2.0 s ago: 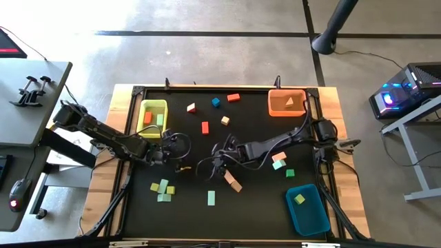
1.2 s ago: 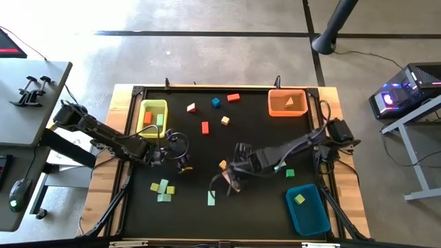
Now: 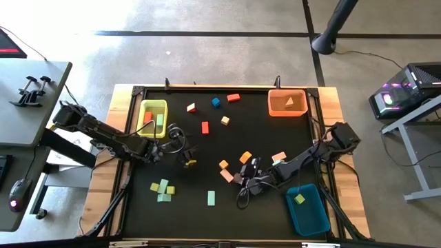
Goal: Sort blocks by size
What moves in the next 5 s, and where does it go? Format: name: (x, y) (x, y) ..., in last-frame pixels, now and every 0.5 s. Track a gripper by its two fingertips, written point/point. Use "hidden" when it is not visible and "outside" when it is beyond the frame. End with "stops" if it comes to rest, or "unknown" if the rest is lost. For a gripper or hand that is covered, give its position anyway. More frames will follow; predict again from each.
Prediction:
peach triangular block: (238, 178) (270, 140) (279, 110) (282, 108) stops
yellow cube: (154, 187) (154, 187) (154, 187) (154, 187) (154, 187) (154, 187) (154, 187) hidden hidden (143, 185) (143, 185)
left gripper: (196, 161)/(185, 167) (196, 161)/(185, 167) (195, 159)/(185, 166) (194, 158)/(185, 166) (194, 165)/(185, 172) (193, 174)/(183, 179) (194, 172)/(178, 177) (173, 190)/(157, 196) (168, 192)/(154, 196) (167, 190)/(155, 190) (167, 186)/(156, 187)
right gripper: (240, 173)/(241, 185) (267, 136)/(271, 145) (274, 107)/(277, 115) (263, 118)/(270, 126) (239, 136)/(244, 145) (216, 146)/(215, 158) (213, 153)/(211, 163) stops

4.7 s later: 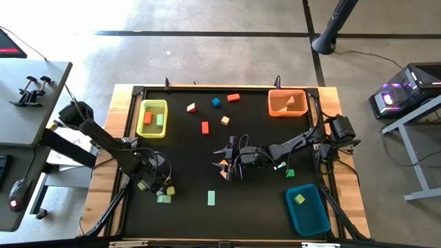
mint green rectangular block: (161, 188) hidden hidden hidden hidden hidden hidden (152, 126) (156, 128) hidden hidden
left gripper: (166, 189)/(156, 188) (167, 184)/(157, 186) (168, 179)/(158, 185) (168, 177)/(157, 185) (171, 177)/(161, 186) (173, 179)/(162, 188) (170, 145)/(161, 151) (161, 128)/(150, 130) (178, 116)/(166, 124) (189, 118)/(187, 134) (194, 120)/(193, 139)
right gripper: (213, 153)/(211, 163) (213, 153)/(211, 163) (213, 153)/(211, 163) (213, 153)/(211, 163) (213, 153)/(211, 163) (213, 153)/(211, 163) (212, 152)/(210, 163) (212, 151)/(211, 161) (216, 145)/(214, 156) (224, 129)/(225, 141) (224, 120)/(228, 131)

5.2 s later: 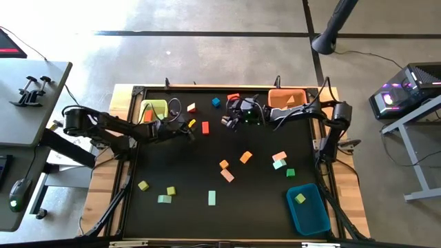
beige cube: (225, 121) (225, 121) (225, 121) (226, 122) (259, 160) (294, 198) (303, 201) (308, 203) stops
orange triangular block: (245, 157) (245, 157) (245, 157) (245, 157) (245, 157) (245, 157) (245, 157) (245, 157) (245, 157) (245, 157) (251, 147)
right gripper: (223, 118)/(227, 127) (226, 116)/(227, 128) (227, 116)/(224, 127) (227, 117)/(225, 128) (258, 156)/(259, 165) (288, 194)/(294, 203) (284, 192)/(291, 204) (268, 175)/(274, 194) (245, 151)/(250, 174) (242, 151)/(253, 167) (248, 143)/(257, 154)

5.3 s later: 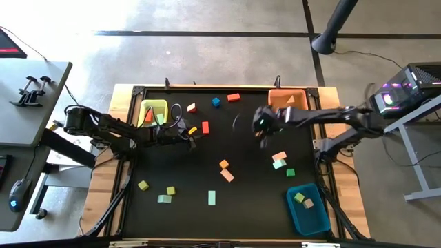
orange triangular block: (260, 133) (279, 100) (279, 101) hidden hidden (280, 103) stops
left gripper: (196, 127)/(194, 147) (196, 127)/(194, 147) (196, 127)/(194, 147) (196, 128)/(194, 148) (196, 128)/(194, 149) (196, 129)/(194, 149) (196, 129)/(194, 149) (196, 129)/(194, 149) (197, 129)/(194, 147) (206, 125)/(200, 136) (210, 124)/(202, 135)
right gripper: (257, 130)/(264, 141) (274, 101)/(279, 111) (269, 103)/(275, 112) (255, 118)/(263, 127) (243, 142)/(249, 160) (243, 154)/(249, 177) (261, 154)/(269, 174) (275, 153)/(283, 176) (265, 149)/(270, 171) (248, 140)/(246, 151) (245, 138)/(241, 146)

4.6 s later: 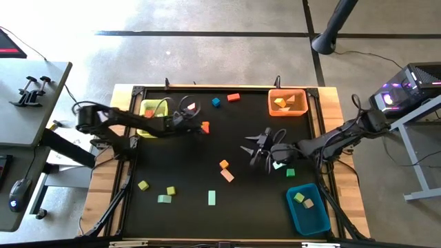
red rectangular block: (205, 127) (205, 127) (205, 127) hidden (202, 130) (197, 133) hidden (150, 128) hidden hidden hidden
left gripper: (208, 124)/(202, 134) (210, 124)/(202, 135) (212, 123)/(202, 136) (212, 122)/(204, 135) (211, 124)/(205, 137) (198, 124)/(189, 134) (178, 118)/(167, 126) (177, 119)/(167, 132) (189, 126)/(178, 143) (199, 132)/(186, 151) (200, 133)/(186, 152)
right gripper: (245, 138)/(240, 146) (245, 138)/(241, 146) (246, 138)/(242, 147) (246, 138)/(242, 147) (245, 140)/(240, 149) (243, 141)/(238, 150) (243, 141)/(238, 150) (240, 141)/(235, 150) (232, 140)/(228, 152) (225, 143)/(225, 158) (222, 160)/(232, 174)

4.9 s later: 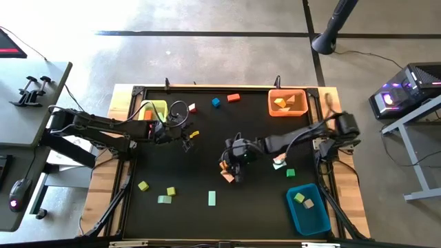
orange cube: (224, 165) (224, 165) hidden hidden hidden hidden hidden hidden (300, 204) stops
right gripper: (222, 160)/(233, 175) (222, 160)/(231, 171) (230, 162)/(238, 172) (247, 169)/(254, 181) (271, 185)/(275, 197) (294, 200)/(297, 212) (295, 201)/(296, 214) (298, 199)/(299, 214) (302, 197)/(301, 214) (298, 195)/(297, 211) (282, 185)/(281, 204)

